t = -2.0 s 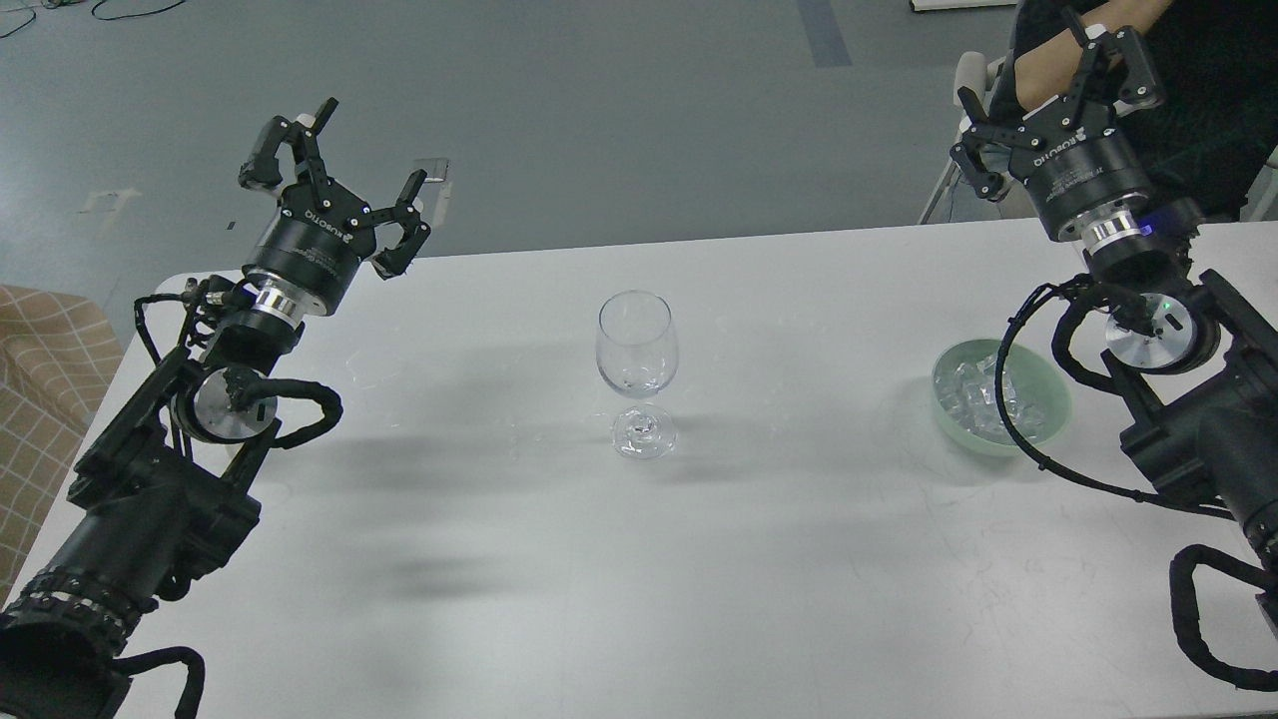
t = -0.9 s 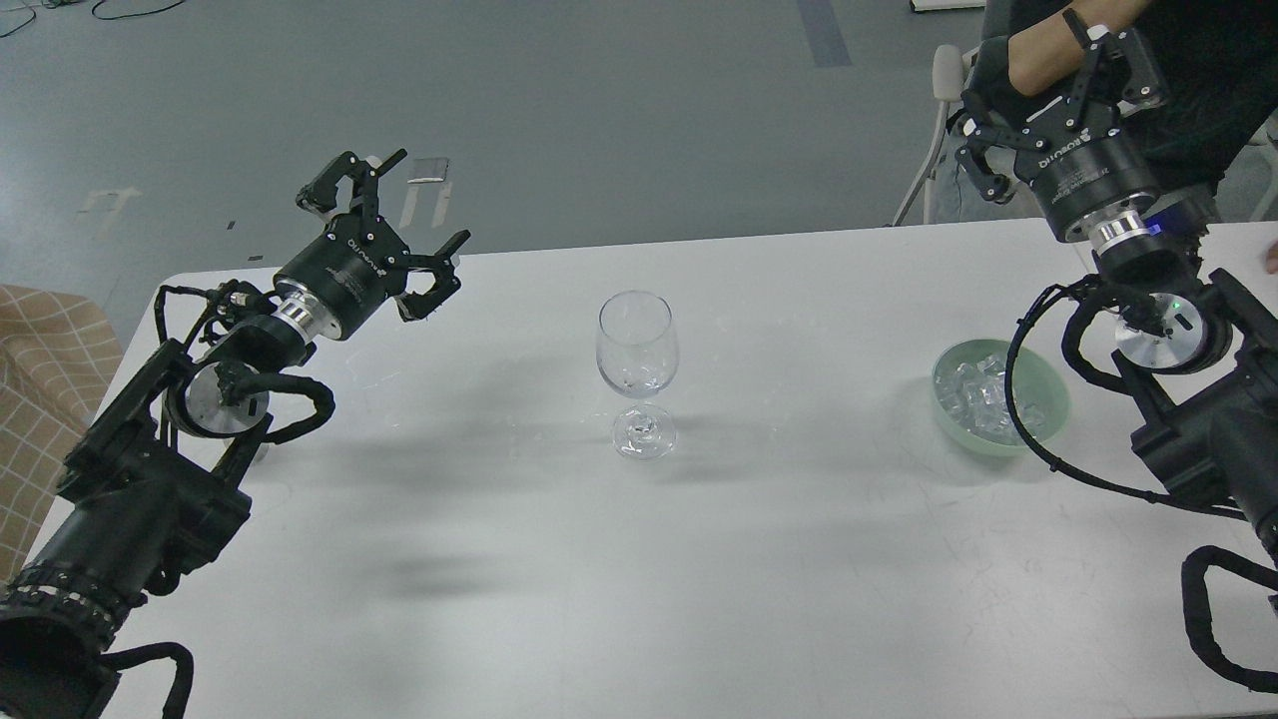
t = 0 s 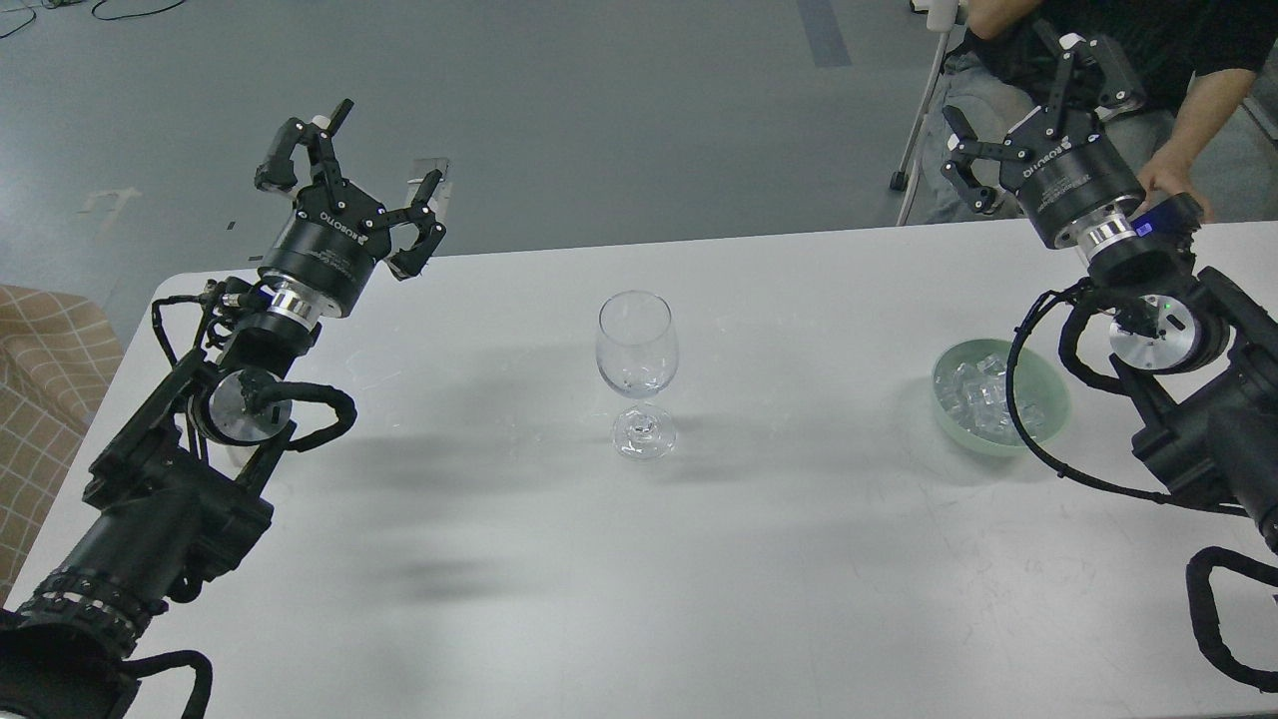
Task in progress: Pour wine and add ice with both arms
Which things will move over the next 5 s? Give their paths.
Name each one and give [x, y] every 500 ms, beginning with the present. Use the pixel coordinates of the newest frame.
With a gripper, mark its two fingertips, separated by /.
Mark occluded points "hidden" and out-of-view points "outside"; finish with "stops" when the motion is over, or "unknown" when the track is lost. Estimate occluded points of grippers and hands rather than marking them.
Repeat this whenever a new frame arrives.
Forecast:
robot's left gripper: [343, 105]/[424, 168] [348, 109]/[430, 170] [245, 102]/[350, 165] [50, 257]/[175, 299] [128, 389]/[232, 415] [129, 416]/[228, 430] [152, 420]/[246, 432] [158, 425]/[250, 434] [171, 409]/[261, 416] stops
robot's right gripper: [1041, 25]/[953, 104] [1047, 24]/[958, 102] [1042, 25]/[953, 102] [1033, 33]/[946, 110] [1031, 36]/[945, 113] [1033, 38]/[947, 115] [1034, 40]/[948, 116] [1033, 45]/[948, 121] stops

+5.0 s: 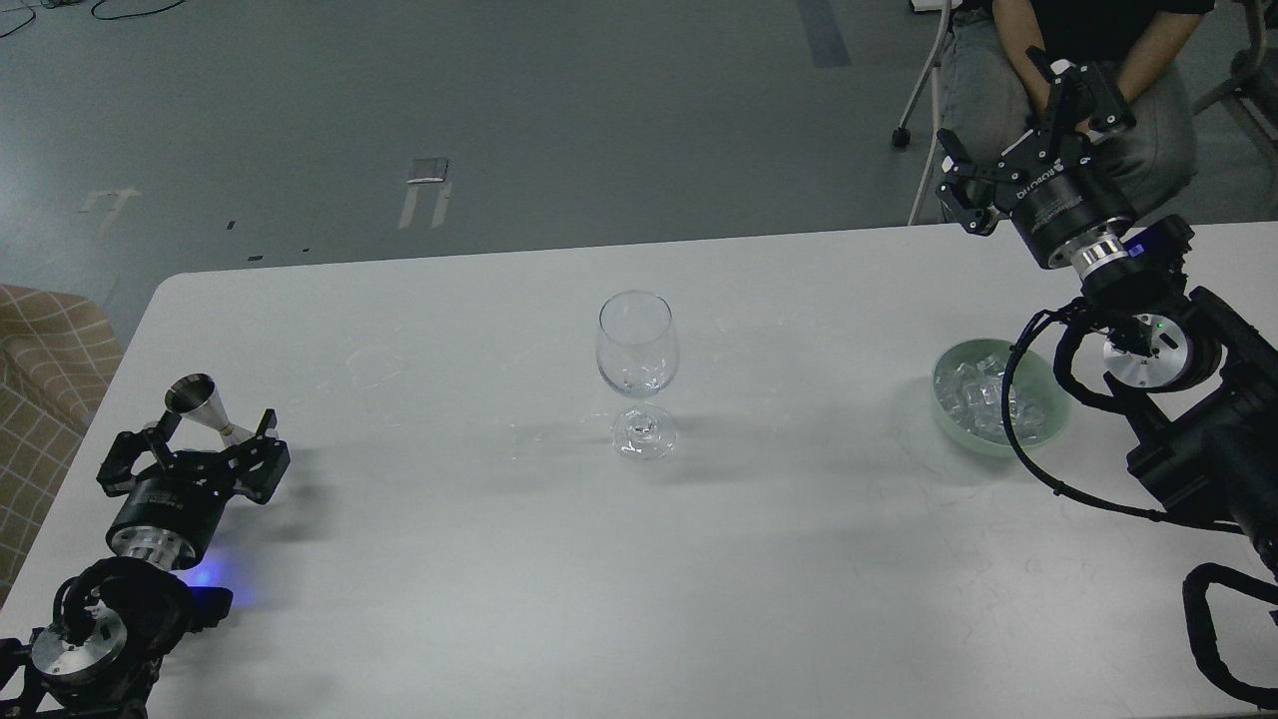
steel jigger: [216, 419] [216, 419] [218, 419] [230, 415] [231, 415] [235, 414] [234, 412] [239, 403] [236, 392] [234, 369] [228, 354]
robot's left gripper: [179, 412]/[266, 417] [190, 405]/[259, 410] [196, 406]/[260, 412] [200, 398]/[254, 404] [209, 401]/[250, 405] [223, 401]/[254, 404] [223, 401]/[250, 404] [227, 395]/[253, 397] [224, 385]/[250, 387] [225, 365]/[247, 367] [219, 359]/[238, 360]

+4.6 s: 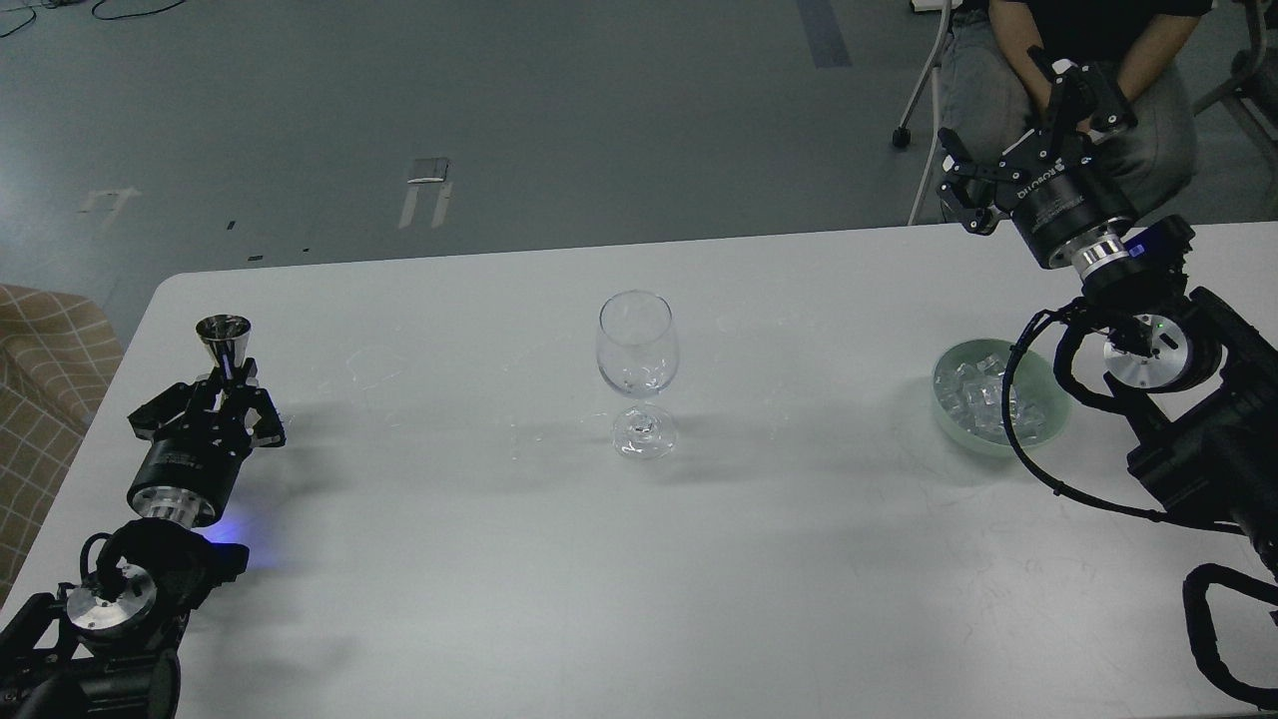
steel jigger: [234, 365] [227, 351] [221, 339] [216, 334] [213, 335] [214, 331] [232, 322] [274, 289] [330, 270] [383, 275] [424, 283]
robot's left gripper: [225, 361]/[246, 363] [219, 355]/[238, 356] [220, 336]/[235, 337] [225, 334]/[225, 334] [218, 335]/[218, 335] [215, 332]/[215, 332] [238, 325]/[238, 325] [280, 287]/[280, 287] [346, 264]/[346, 264] [395, 280]/[395, 280] [435, 281]/[435, 281]

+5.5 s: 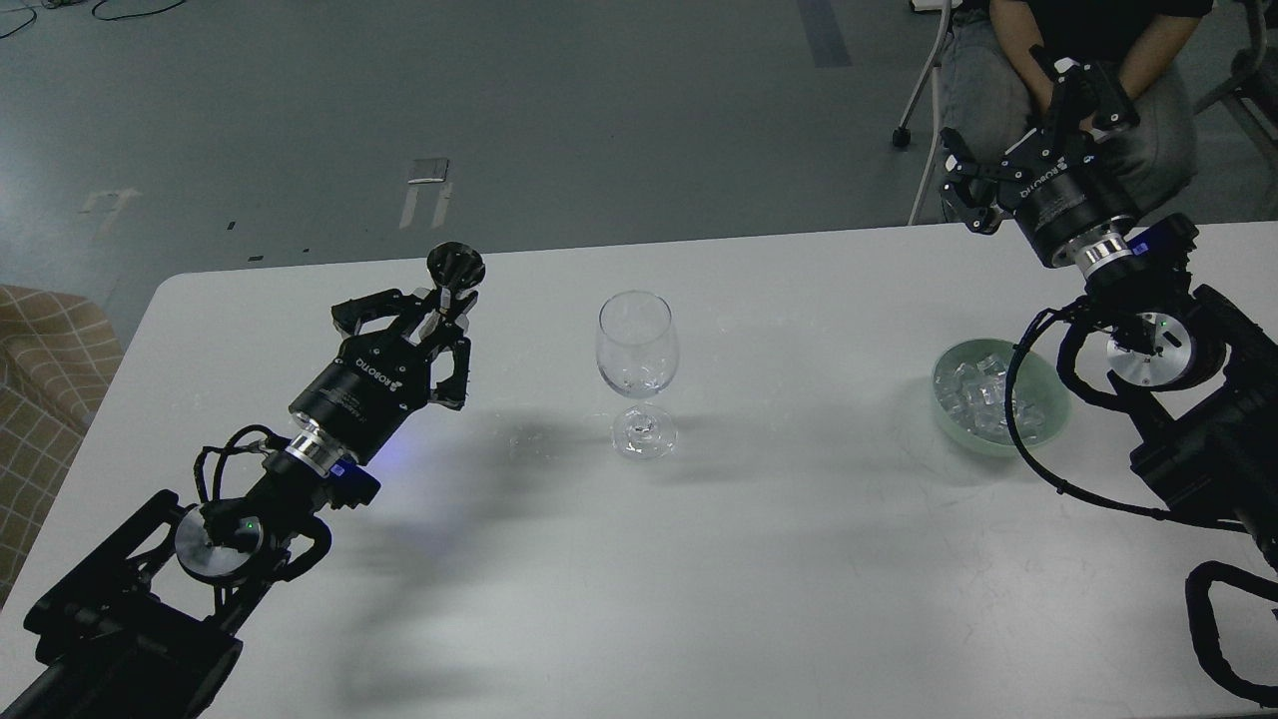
steel jigger: [447, 288] [479, 288] [489, 286] [503, 281] [517, 276] [532, 281] [535, 282] [544, 277] [560, 274] [564, 278] [570, 279]
robot's left gripper: [461, 288]/[461, 288] [494, 287]/[494, 287] [498, 287]/[498, 287] [529, 280]/[529, 280] [530, 276]/[530, 276] [543, 278]/[543, 278] [545, 278]/[545, 278] [560, 276]/[560, 276] [567, 270]/[567, 270] stops

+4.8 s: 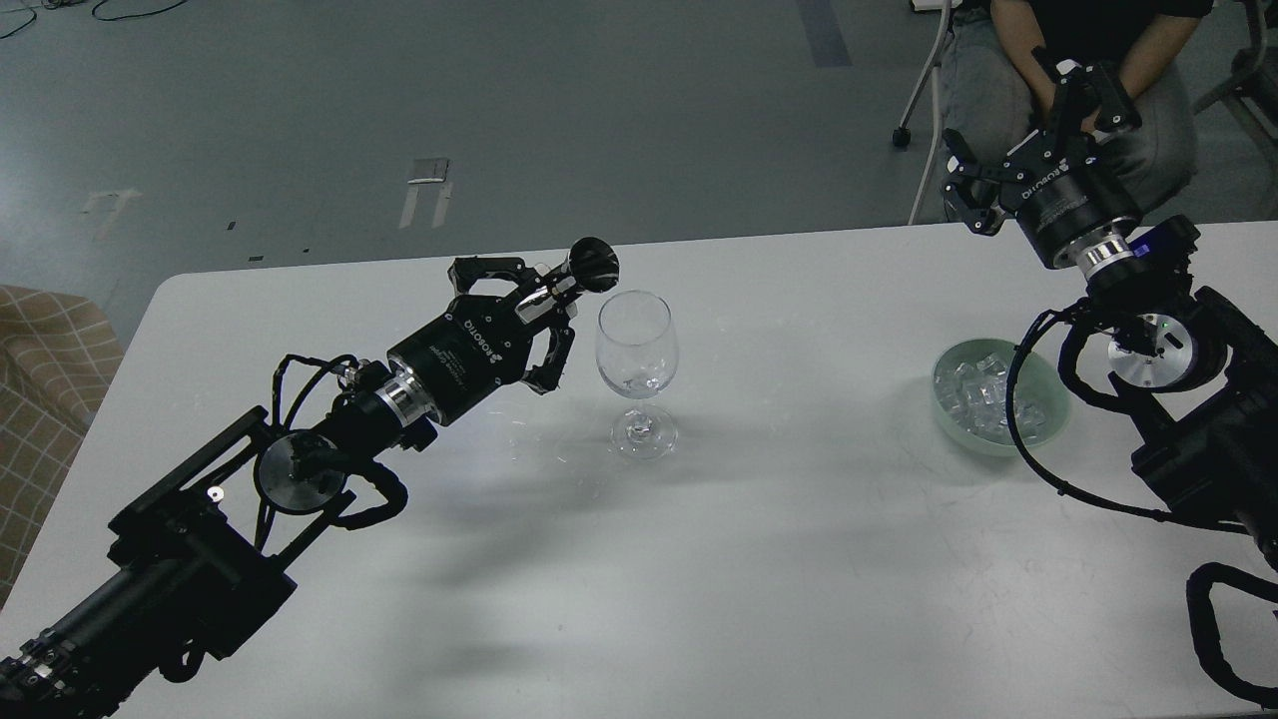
steel jigger: [569, 280] [571, 276] [566, 269] [568, 269] [571, 270] [571, 261] stops
robot's left gripper: [574, 271]/[574, 271] [574, 264]/[574, 264] [567, 257]/[567, 257] [569, 253]/[569, 253] [569, 251]/[569, 251] [567, 242]/[567, 242] [566, 232]/[566, 232] [563, 219]/[563, 219] [561, 217]/[561, 217] [567, 222]/[567, 222] [571, 218]/[571, 218]

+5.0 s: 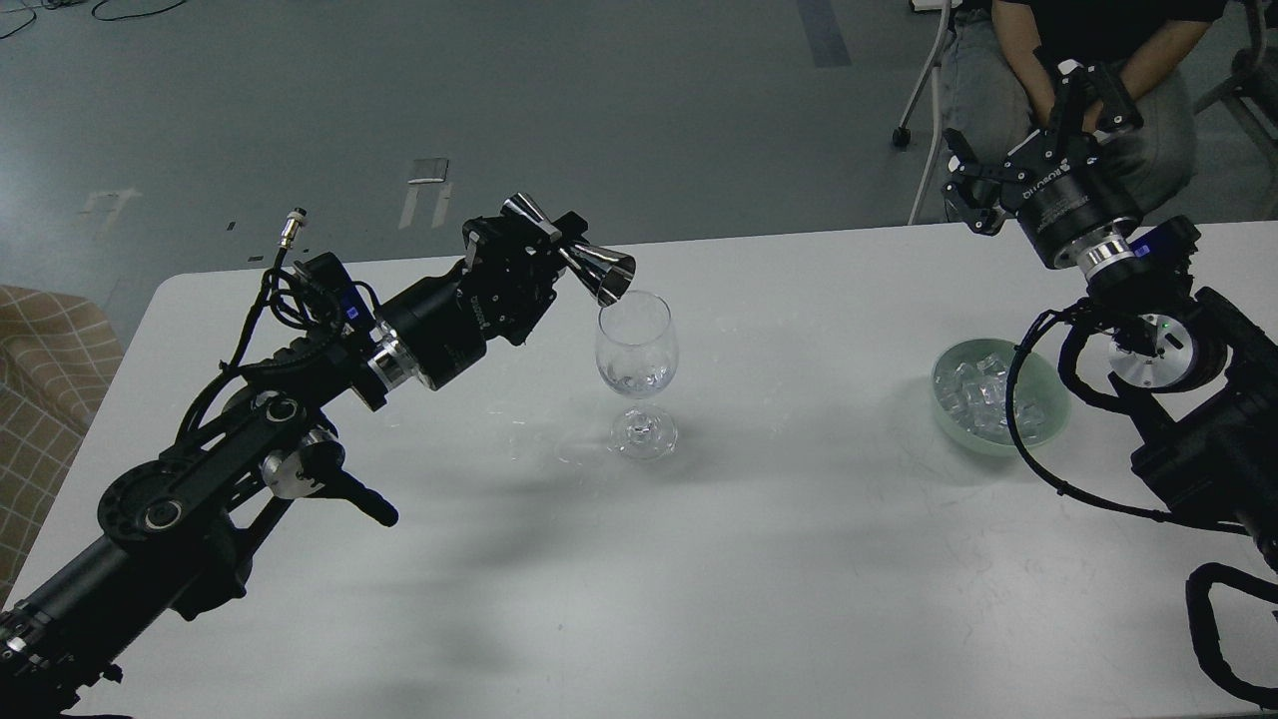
steel jigger: [575, 252] [529, 268] [479, 283] [405, 303] [337, 332] [306, 355] [301, 371] [299, 379] [298, 385] stops
robot's left gripper: [571, 218]/[571, 218] [529, 218]/[529, 218] [484, 272]/[484, 272] [366, 308]/[366, 308] [330, 324]/[330, 324] [313, 354]/[313, 354] [309, 371]/[309, 371] [307, 379]/[307, 379] [307, 384]/[307, 384] [300, 393]/[312, 393] [296, 389]/[317, 389]
robot's right gripper: [1039, 51]/[953, 126] [1040, 56]/[955, 130] [1034, 61]/[950, 135] [1027, 66]/[945, 140] [1023, 74]/[942, 148] [1022, 81]/[941, 154] stops

